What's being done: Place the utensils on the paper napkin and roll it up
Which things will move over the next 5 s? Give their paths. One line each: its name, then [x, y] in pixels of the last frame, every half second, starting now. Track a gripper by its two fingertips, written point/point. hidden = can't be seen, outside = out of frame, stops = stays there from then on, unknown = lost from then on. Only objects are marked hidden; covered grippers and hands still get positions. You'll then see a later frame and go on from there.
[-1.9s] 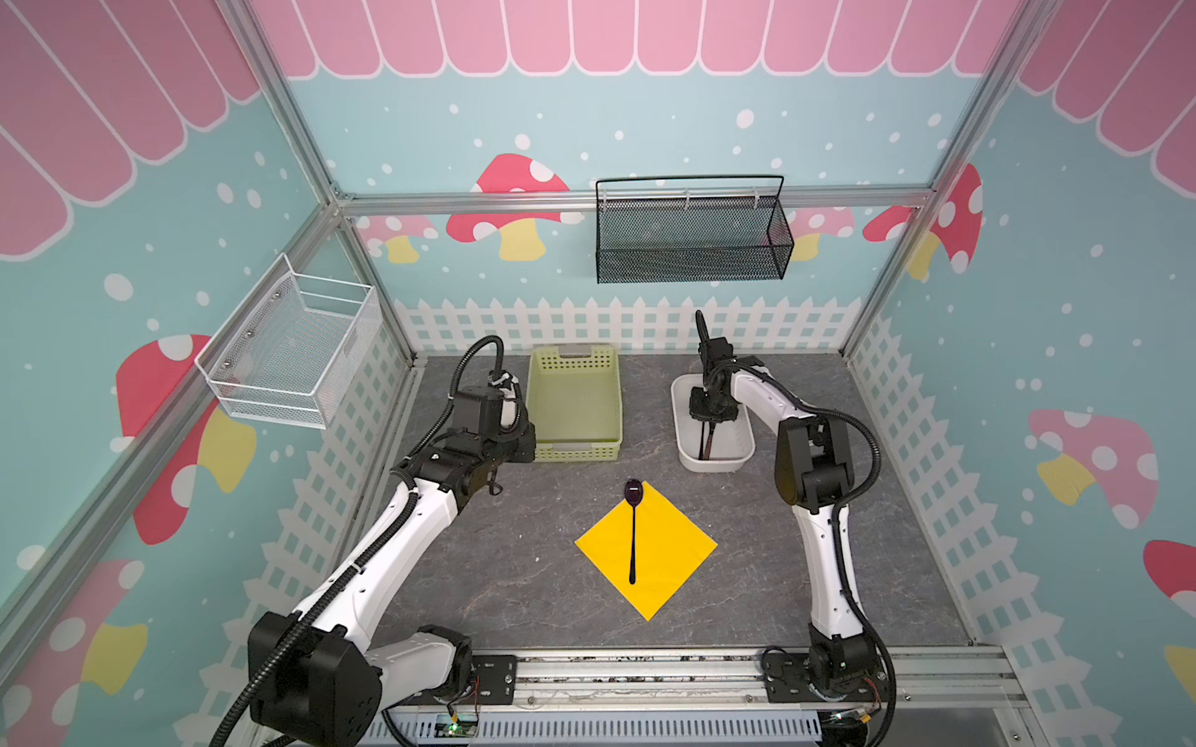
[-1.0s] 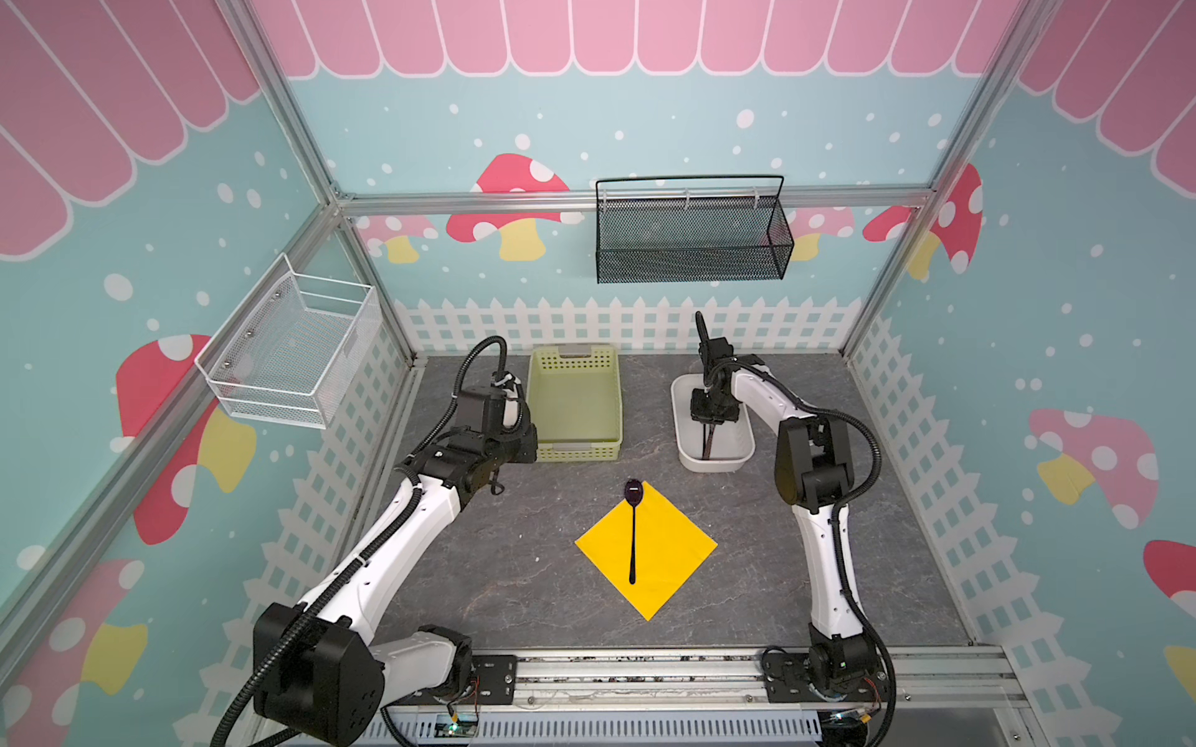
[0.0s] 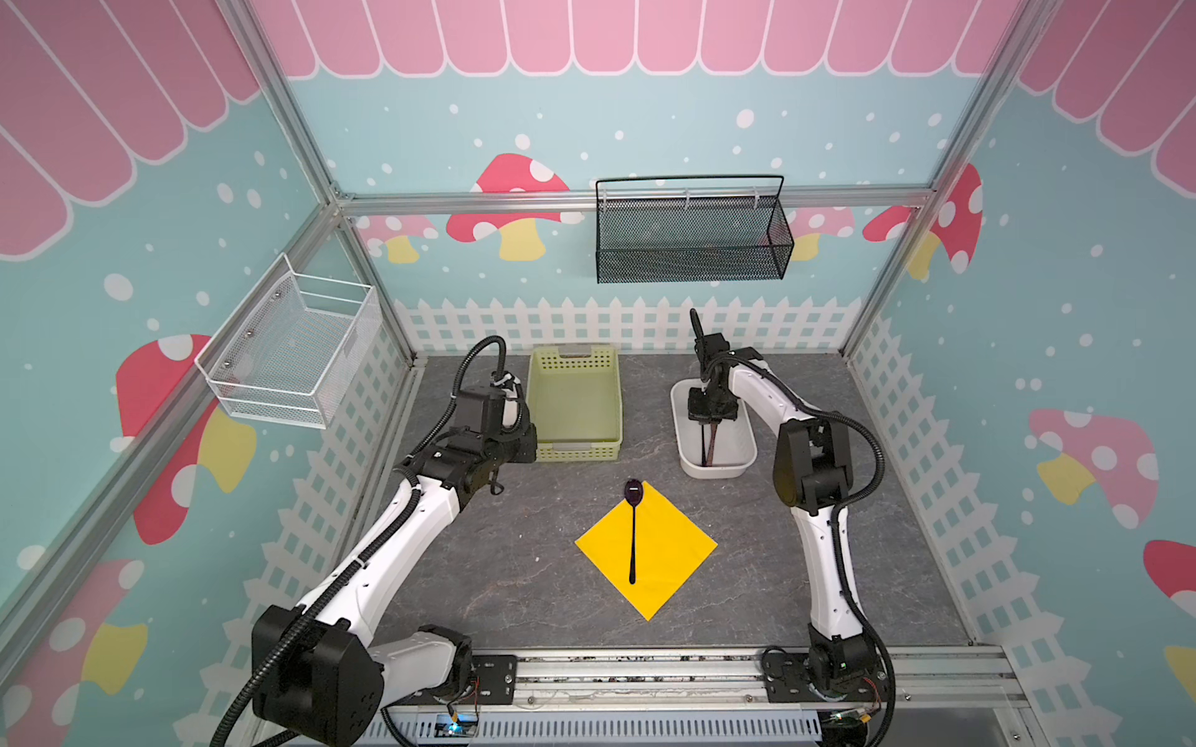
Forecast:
purple fork: [708, 424] [708, 418] [701, 431] [682, 471] [663, 511] [652, 523] stops
robot's right gripper: [703, 421]/[704, 421] [704, 408]/[705, 408] [705, 396]/[705, 396] [686, 418]/[686, 419] [661, 495]/[662, 495] [650, 505]/[650, 505] [647, 509]/[648, 509] stops

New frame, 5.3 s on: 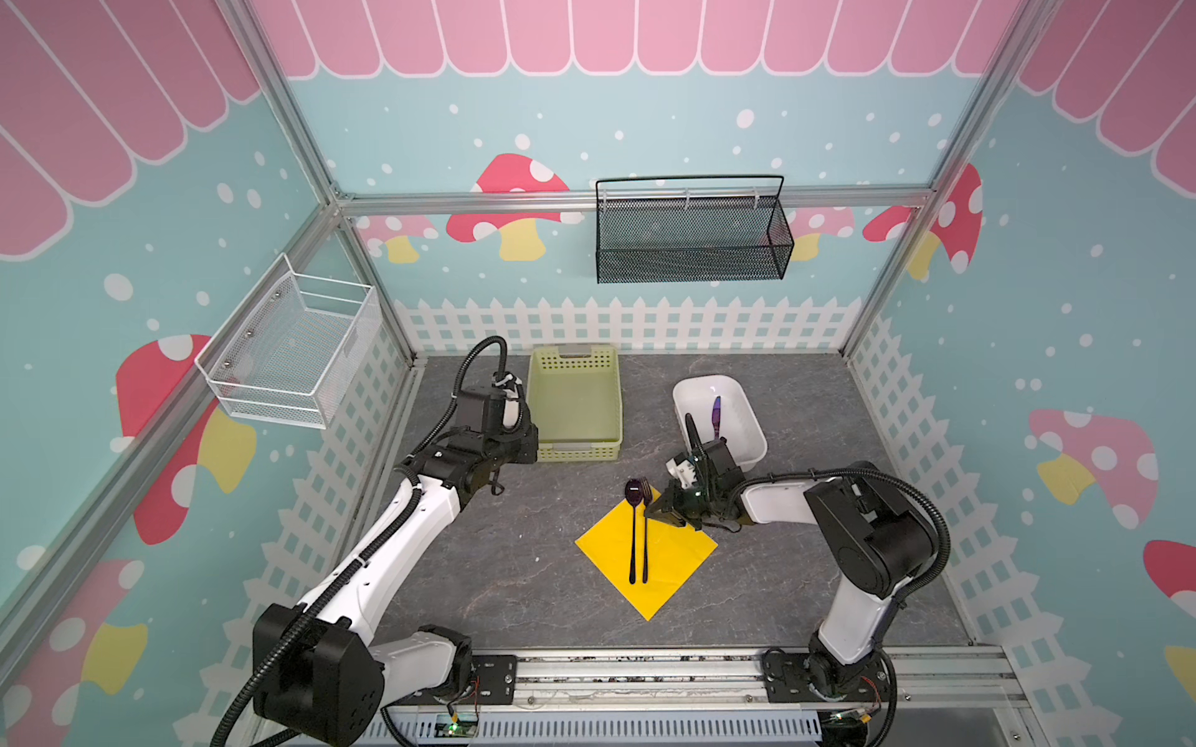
robot's right gripper: [645, 513]/[646, 514] [644, 514]/[644, 515] [643, 515]/[644, 516] [643, 514]/[646, 516] [644, 513]/[647, 515] [652, 516]/[656, 517] [646, 581]/[649, 581] [637, 594]/[642, 594] [636, 591]/[640, 591] [636, 589]/[641, 589] [631, 573]/[635, 573]

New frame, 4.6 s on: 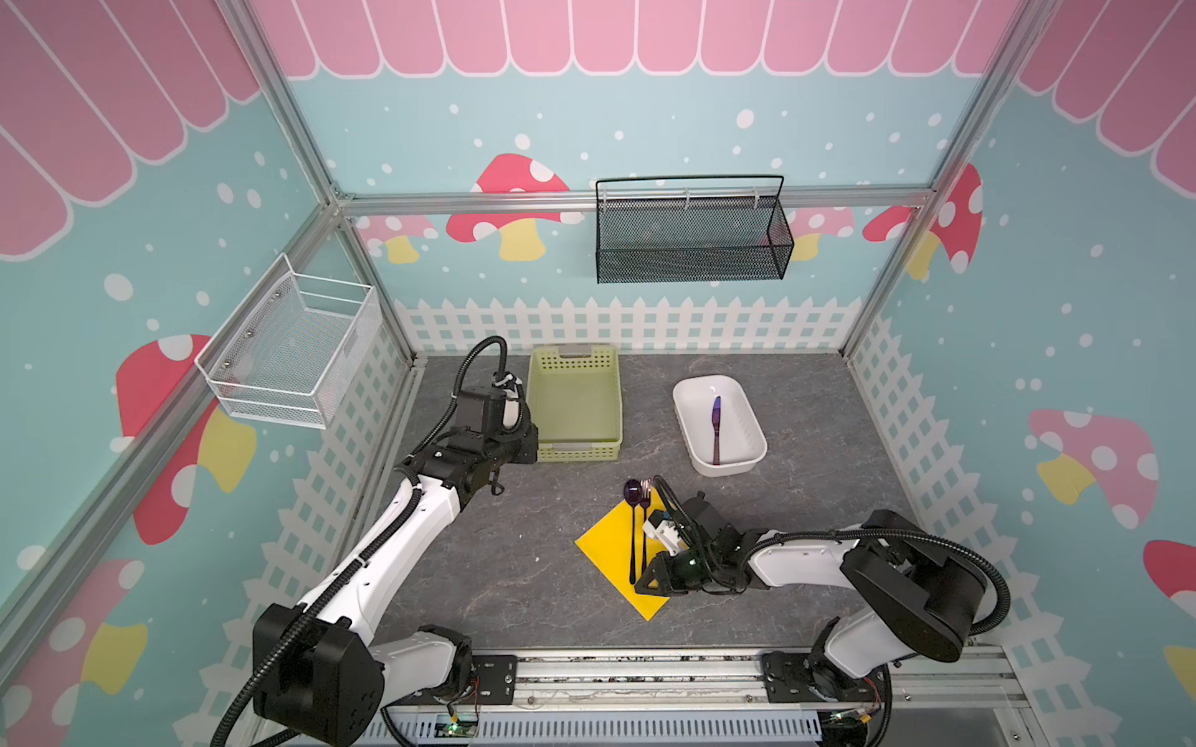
robot's right gripper: [636, 589]/[640, 589] [627, 560]/[632, 560] [659, 473]/[666, 473] [706, 435]/[715, 436] [710, 441]/[720, 442] [712, 445]/[722, 446] [714, 447]/[723, 448] [716, 447]/[723, 448] [719, 446]/[723, 447] [722, 443]/[726, 444] [723, 429]/[727, 430]

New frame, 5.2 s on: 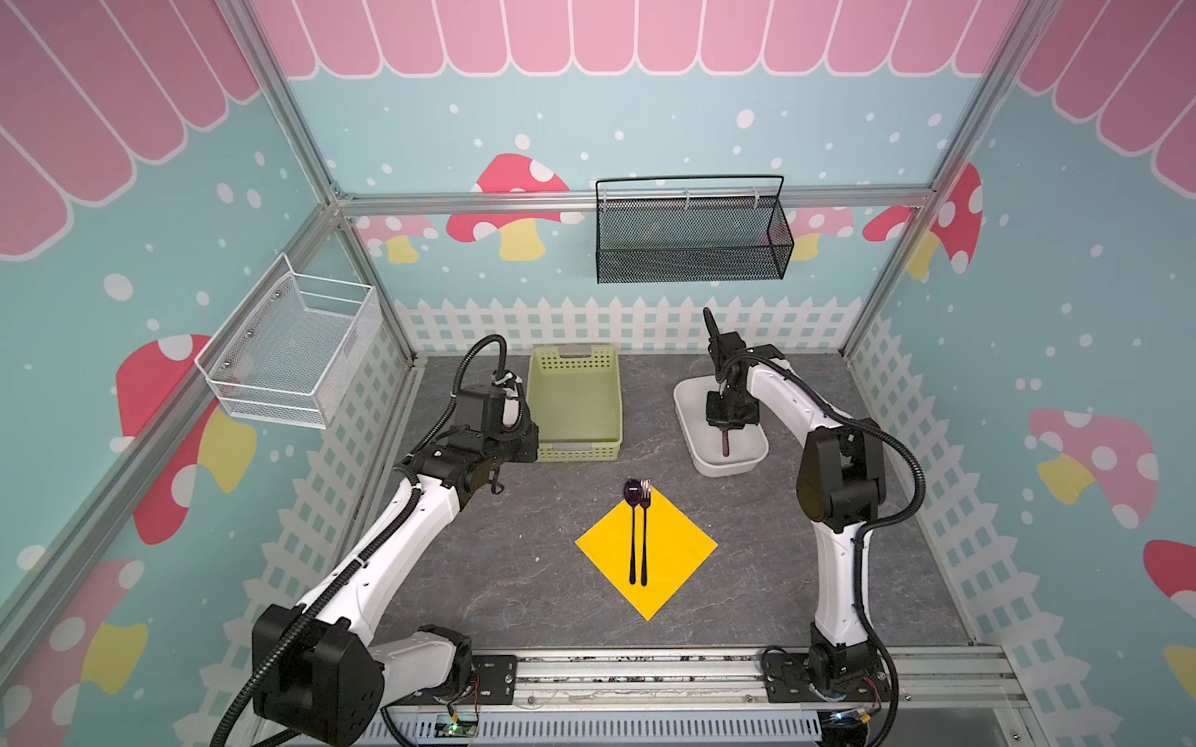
purple knife: [725, 418] [725, 413] [718, 430] [718, 430] [718, 430] [718, 430] [718, 426] [720, 407] [699, 451] [675, 496] [662, 517]
robot's right gripper: [724, 427]/[728, 427] [725, 421]/[729, 421] [723, 423]/[726, 423] [714, 430]/[724, 431] [713, 446]/[722, 446] [714, 445]/[718, 445] [717, 432]/[721, 433] [719, 418]/[723, 418] [706, 457]/[710, 457] [672, 514]/[676, 515] [659, 525]/[662, 526]

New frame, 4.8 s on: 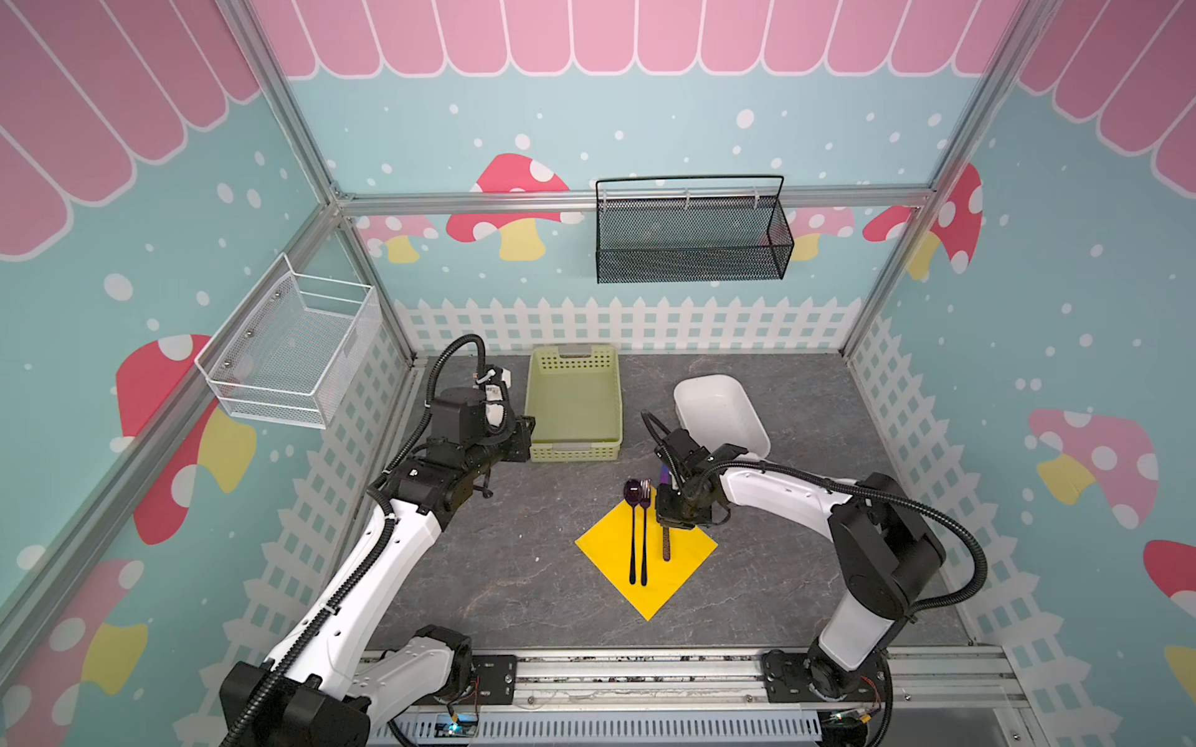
robot's left gripper: [521, 420]/[533, 421] [521, 421]/[533, 421] [521, 421]/[533, 421] [522, 421]/[534, 422] [522, 422]/[534, 422] [522, 422]/[534, 422] [523, 422]/[535, 423] [524, 423]/[536, 424] [561, 444]/[565, 444] [611, 491]/[611, 491] [620, 516]/[620, 516]
robot's right gripper: [664, 522]/[667, 523] [656, 530]/[660, 530] [654, 531]/[658, 532] [653, 532]/[657, 533] [655, 537]/[658, 538] [652, 541]/[655, 542] [649, 541]/[657, 543] [650, 534]/[660, 535] [657, 513]/[659, 514] [666, 521]/[667, 522] [658, 527]/[659, 527]

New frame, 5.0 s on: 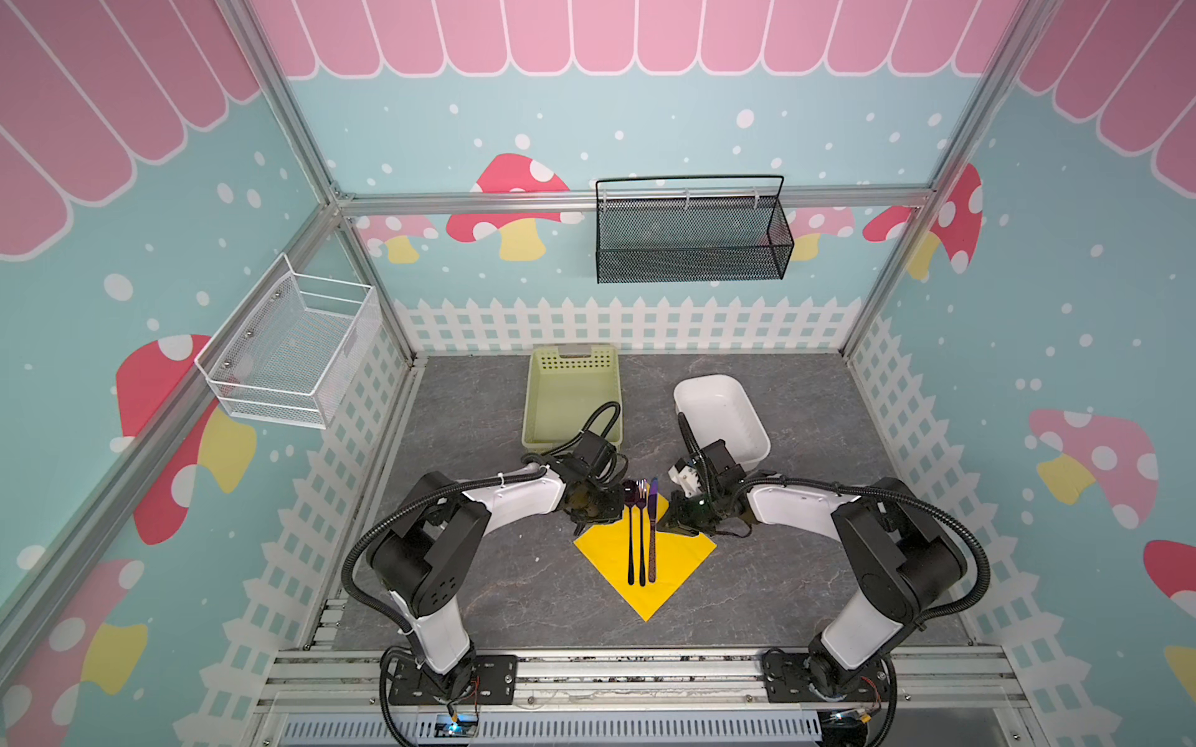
robot's left gripper: [620, 516]/[620, 516] [626, 521]/[626, 521] [628, 522]/[628, 522] [628, 522]/[628, 522] [614, 499]/[614, 499] [600, 496]/[600, 496] stops
robot's right gripper: [658, 527]/[659, 527] [657, 529]/[657, 530] [655, 531]/[655, 531] [655, 528]/[655, 528] [644, 534]/[649, 528] [645, 605]/[644, 589] [645, 625]/[642, 605] [640, 610]/[640, 607] [637, 597]/[637, 596] [639, 573]/[639, 572] [641, 562]/[641, 561]

